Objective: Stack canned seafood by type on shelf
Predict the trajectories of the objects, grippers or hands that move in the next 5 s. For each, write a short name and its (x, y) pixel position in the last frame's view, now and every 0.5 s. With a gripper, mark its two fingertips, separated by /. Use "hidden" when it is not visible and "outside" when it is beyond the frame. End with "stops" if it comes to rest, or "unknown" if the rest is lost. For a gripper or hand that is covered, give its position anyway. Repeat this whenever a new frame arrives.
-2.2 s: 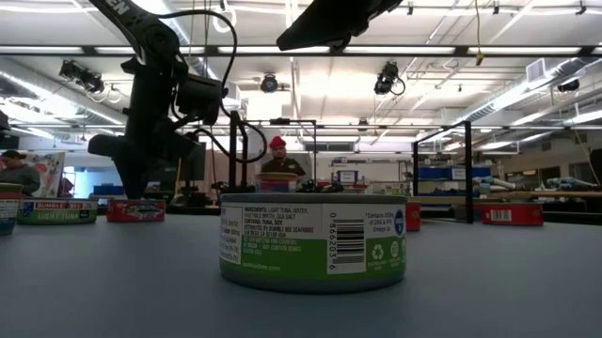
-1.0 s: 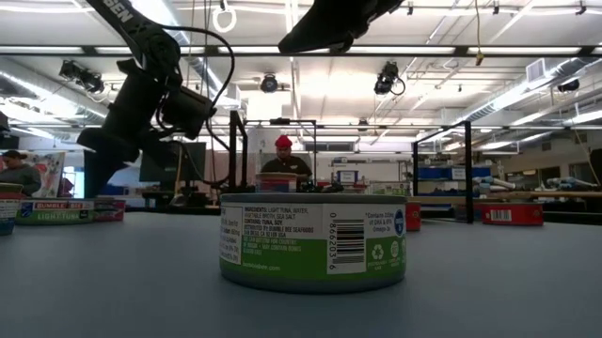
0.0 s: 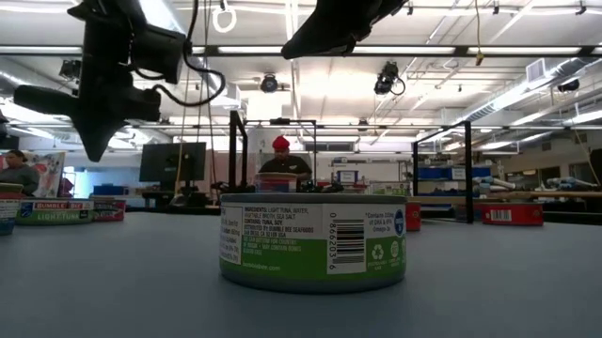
red tuna can: (97, 210) (97, 210) (97, 210) (100, 210) (114, 210) (121, 210) stops
robot's left gripper: (94, 160)/(94, 160) (117, 158)/(116, 158) (108, 177)/(107, 177) (107, 199)/(106, 199) (111, 200)/(110, 200) (118, 190)/(118, 190) (114, 190)/(113, 190) (115, 189)/(115, 189) (115, 189)/(114, 189) (113, 189)/(112, 189) (128, 190)/(127, 190)
robot's right gripper: (283, 55)/(283, 55) (283, 55)/(283, 55) (283, 54)/(283, 54) (283, 53)/(283, 54) (297, 96)/(297, 96) (326, 155)/(326, 155) (347, 182)/(347, 182) (340, 207)/(340, 207) (325, 220)/(325, 220) (322, 189)/(322, 189) (323, 175)/(323, 175)

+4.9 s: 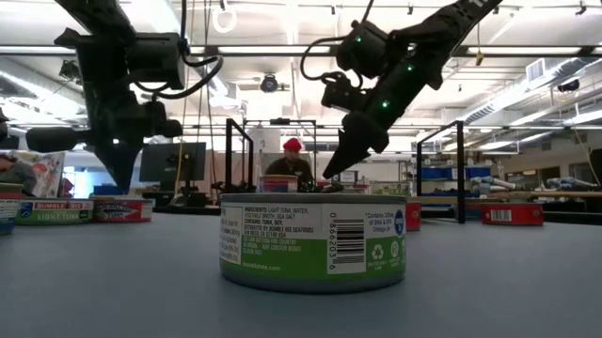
red tuna can: (122, 210) (122, 210) (122, 210) (125, 211) (129, 211) (135, 212) (144, 212) (159, 212) (170, 212) stops
robot's left gripper: (126, 190)/(125, 190) (132, 190)/(132, 190) (137, 200)/(136, 200) (137, 203)/(136, 203) (140, 203)/(139, 203) (145, 203)/(144, 203) (156, 198)/(156, 199) (183, 210)/(182, 211) (207, 188)/(206, 189) (178, 154)/(177, 154) (157, 186)/(156, 186)
robot's right gripper: (324, 176)/(324, 176) (321, 174)/(321, 174) (311, 165)/(311, 165) (306, 159)/(306, 159) (297, 143)/(297, 143) (295, 134)/(295, 134) (306, 138)/(306, 138) (310, 138)/(310, 138) (312, 135)/(312, 135) (309, 134)/(309, 135) (306, 132)/(306, 132)

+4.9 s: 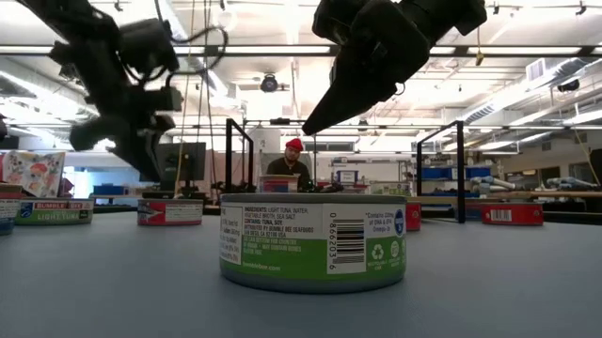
red tuna can: (170, 212) (178, 213) (185, 213) (206, 214) (223, 215) stops
robot's left gripper: (159, 182)/(159, 182) (153, 209)/(153, 209) (156, 217)/(156, 217) (179, 205)/(179, 205) (212, 170)/(212, 170) (202, 133)/(201, 133) (199, 105)/(198, 104) stops
robot's right gripper: (306, 131)/(306, 131) (306, 132)/(306, 132) (305, 132)/(305, 132) (311, 137)/(311, 137) (296, 109)/(296, 110) (269, 86)/(270, 86) (246, 71)/(246, 73) (226, 130)/(230, 132) (223, 183)/(226, 179) (231, 198)/(232, 193) (237, 204)/(235, 197)

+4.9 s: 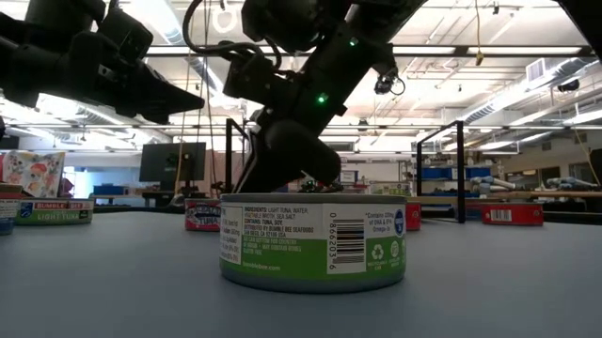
red tuna can: (223, 215) (223, 215) (240, 215) (228, 199) (226, 190) (237, 188) (264, 193) (273, 212) (273, 212) (271, 212) (248, 201)
robot's left gripper: (202, 102)/(202, 102) (202, 102)/(202, 102) (214, 65)/(213, 64) (228, 40)/(228, 40) (211, 109)/(211, 109) (193, 140)/(193, 140) (193, 137)/(193, 137) (193, 137)/(193, 137) (193, 137)/(193, 137) (191, 142)/(191, 142) (193, 136)/(193, 136)
robot's right gripper: (238, 203)/(236, 197) (241, 206)/(238, 200) (244, 206)/(243, 205) (230, 168)/(230, 168) (220, 148)/(220, 148) (229, 146)/(229, 146) (248, 164)/(248, 165) (260, 175)/(262, 178) (276, 197)/(275, 194) (272, 211)/(271, 209) (241, 178)/(241, 178)

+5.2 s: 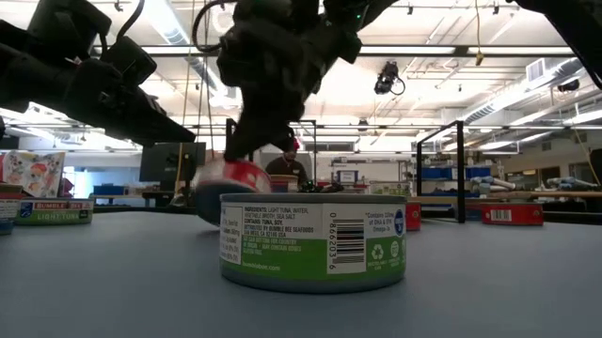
red tuna can: (233, 193) (229, 188) (232, 189) (237, 192) (229, 192) (230, 192) (233, 186) (235, 180) (262, 146) (323, 155) (327, 176)
robot's right gripper: (226, 154)/(227, 154) (223, 139)/(223, 139) (229, 153)/(229, 153) (238, 161)/(239, 163) (225, 136)/(234, 153) (222, 138)/(238, 144) (226, 167)/(242, 169) (229, 167)/(237, 168) (261, 127)/(265, 122) (317, 150)/(316, 139) (322, 174)/(323, 160)

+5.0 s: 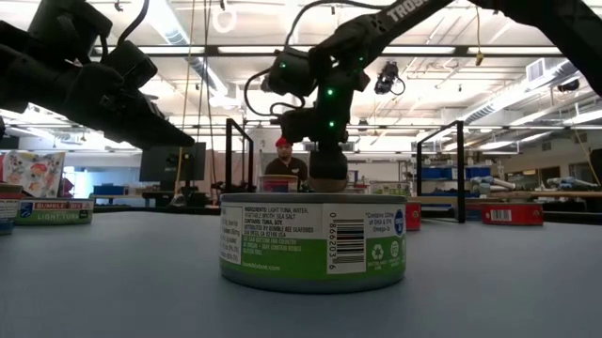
red tuna can: (327, 176) (329, 183) (330, 189) stops
robot's left gripper: (192, 142)/(192, 142) (192, 142)/(192, 142) (192, 142)/(192, 142) (192, 142)/(192, 142) (193, 141)/(193, 141) (193, 141)/(193, 140) (195, 137)/(195, 136) (198, 127)/(198, 127) (190, 81)/(189, 80) (131, 100)/(130, 100) (168, 115)/(167, 115)
robot's right gripper: (322, 174)/(323, 160) (323, 180)/(325, 167) (323, 161)/(327, 151) (317, 161)/(318, 161) (336, 185)/(336, 185) (337, 184)/(337, 184) (331, 159)/(332, 159) (323, 137)/(323, 137) (330, 106)/(330, 106) (366, 102)/(366, 102) (376, 87)/(376, 96)

